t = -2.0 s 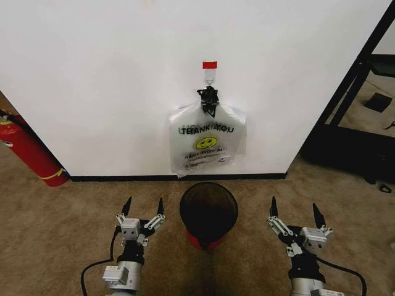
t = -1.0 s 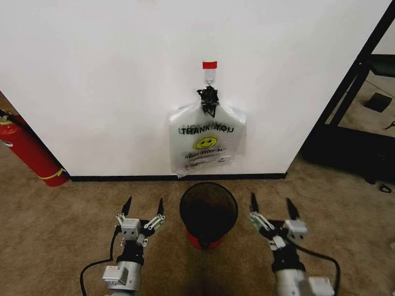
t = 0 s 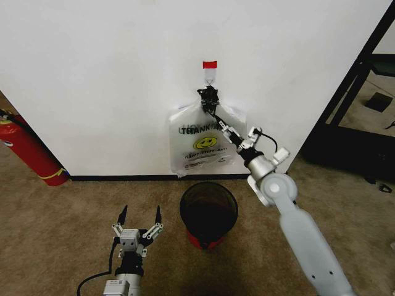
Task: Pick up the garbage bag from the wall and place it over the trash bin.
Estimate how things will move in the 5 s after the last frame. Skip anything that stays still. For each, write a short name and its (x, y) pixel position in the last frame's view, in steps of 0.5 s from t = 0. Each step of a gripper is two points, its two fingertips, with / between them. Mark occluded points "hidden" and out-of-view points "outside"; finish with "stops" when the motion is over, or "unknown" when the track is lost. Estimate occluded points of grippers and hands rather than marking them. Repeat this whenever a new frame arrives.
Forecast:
translucent plastic bag with blue handles: (207, 139) (207, 139) (207, 139) (207, 139) (207, 139) (209, 139) (209, 138) (209, 137) (208, 144) (208, 151) (210, 153)
robot's left gripper: (127, 207)/(157, 207) (124, 207)/(153, 206) (121, 206)/(152, 205) (122, 205)/(152, 204) (122, 205)/(152, 204) (127, 205)/(156, 205) (129, 205)/(159, 205) (132, 205)/(161, 206) (132, 205)/(162, 205) (134, 205)/(163, 205) (138, 205)/(166, 206)
robot's right gripper: (226, 124)/(217, 116) (216, 114)/(208, 103) (211, 111)/(205, 103) (212, 108)/(210, 106) (213, 108)/(213, 108) (214, 127)/(214, 127) (213, 144)/(213, 144) (211, 160)/(211, 159) (210, 175)/(210, 175) (210, 187)/(209, 187) (210, 197)/(210, 197)

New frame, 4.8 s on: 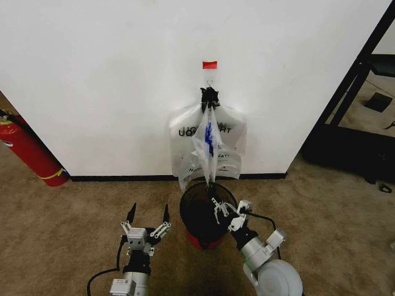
translucent plastic bag with blue handles: (209, 152) (212, 154) (214, 158) (214, 163) (214, 168) (215, 161) (217, 153) (219, 149) (221, 150) stops
robot's left gripper: (136, 205)/(165, 205) (139, 205)/(167, 205) (140, 205)/(168, 206) (141, 205)/(168, 206) (141, 206)/(169, 207) (141, 204)/(169, 205) (149, 180)/(177, 184) (190, 155)/(215, 163) (211, 153)/(235, 158) (209, 148)/(228, 154) (209, 152)/(227, 158)
robot's right gripper: (210, 191)/(210, 191) (210, 203)/(209, 203) (210, 213)/(210, 213) (212, 225)/(212, 225) (210, 232)/(210, 232) (216, 220)/(215, 220) (230, 190)/(230, 190) (232, 191)/(232, 191) (240, 192)/(239, 192) stops

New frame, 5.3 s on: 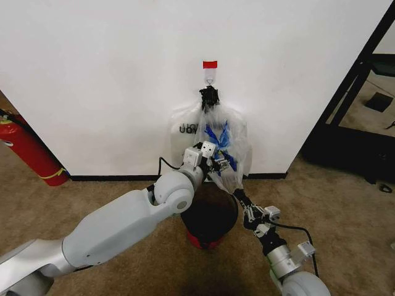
translucent plastic bag with blue handles: (223, 150) (225, 150) (225, 150) (224, 149) (221, 148) (217, 147) (208, 146) (204, 146) stops
robot's left gripper: (211, 149)/(228, 155) (207, 153)/(218, 157) (216, 155)/(227, 159) (208, 155)/(213, 157) (214, 155)/(214, 155) (200, 137)/(200, 137) (190, 144)/(191, 144) (197, 146)/(197, 146) (193, 147)/(193, 147) stops
robot's right gripper: (240, 193)/(239, 193) (239, 193)/(239, 193) (239, 194)/(239, 194) (241, 192)/(241, 192) (242, 192)/(242, 192) (255, 189)/(254, 189) (266, 180)/(251, 185) (267, 154)/(247, 163) (231, 156)/(216, 168) (215, 154)/(202, 167) (206, 154)/(193, 168)

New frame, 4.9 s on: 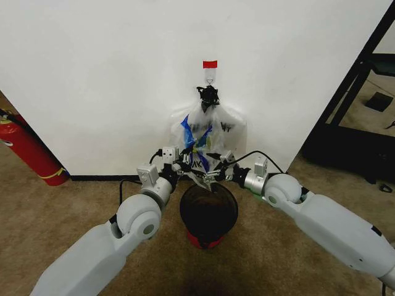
translucent plastic bag with blue handles: (204, 146) (206, 144) (206, 142) (206, 143) (208, 146) (210, 148) (213, 151) (213, 158) (212, 162) (216, 176) (224, 158)
robot's left gripper: (190, 147)/(191, 147) (191, 149)/(192, 149) (192, 151)/(192, 151) (192, 151)/(192, 151) (190, 151)/(190, 151) (187, 149)/(187, 149) (180, 159)/(180, 159) (178, 177)/(178, 177) (178, 181)/(178, 181) (177, 167)/(178, 167) (183, 133)/(184, 133)
robot's right gripper: (206, 155)/(193, 169) (214, 149)/(200, 161) (212, 145)/(199, 152) (206, 148)/(201, 150) (209, 146)/(209, 146) (237, 141)/(237, 141) (246, 156)/(246, 156) (245, 175)/(245, 175) (245, 183)/(245, 183) (254, 162)/(254, 162) (274, 119)/(274, 119)

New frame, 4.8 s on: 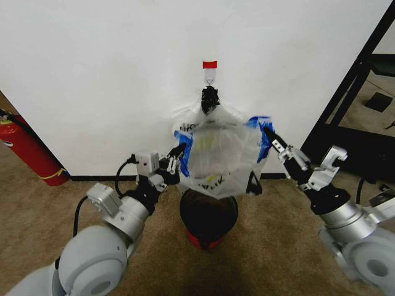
translucent plastic bag with blue handles: (222, 158) (226, 157) (216, 180) (209, 188) (204, 190) (209, 192) (208, 204) (208, 211) (209, 213) (210, 217) (211, 216)
robot's left gripper: (183, 145)/(183, 145) (184, 138)/(184, 138) (173, 158)/(173, 158) (169, 171)/(169, 171) (165, 170)/(166, 170) (171, 181)/(171, 181) (172, 203)/(172, 203) (168, 214)/(169, 214) (169, 222)/(169, 222) (166, 225)/(166, 225) (170, 223)/(170, 223)
robot's right gripper: (267, 131)/(267, 131) (274, 122)/(274, 122) (252, 146)/(252, 145) (245, 169)/(245, 169) (231, 182)/(231, 182) (241, 184)/(241, 184) (248, 208)/(248, 208) (247, 220)/(247, 220) (247, 219)/(247, 219) (249, 219)/(249, 219) (251, 217)/(251, 217)

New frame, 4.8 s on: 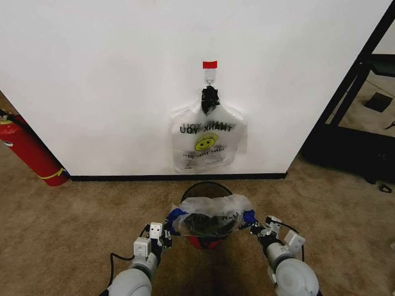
robot's left gripper: (169, 224)/(169, 224) (172, 225)/(172, 225) (168, 224)/(174, 225) (156, 215)/(178, 220) (150, 208)/(178, 215) (149, 189)/(176, 194) (160, 168)/(183, 171) (180, 171)/(198, 178) (187, 177)/(198, 182) (192, 184)/(201, 188) (194, 187)/(195, 187)
robot's right gripper: (251, 217)/(251, 217) (251, 217)/(251, 217) (255, 214)/(251, 212) (265, 213)/(250, 210) (283, 219)/(262, 214) (278, 221)/(258, 217) (275, 222)/(255, 219) (282, 234)/(260, 234) (285, 232)/(262, 232) (284, 233)/(262, 231) (282, 231)/(259, 229)

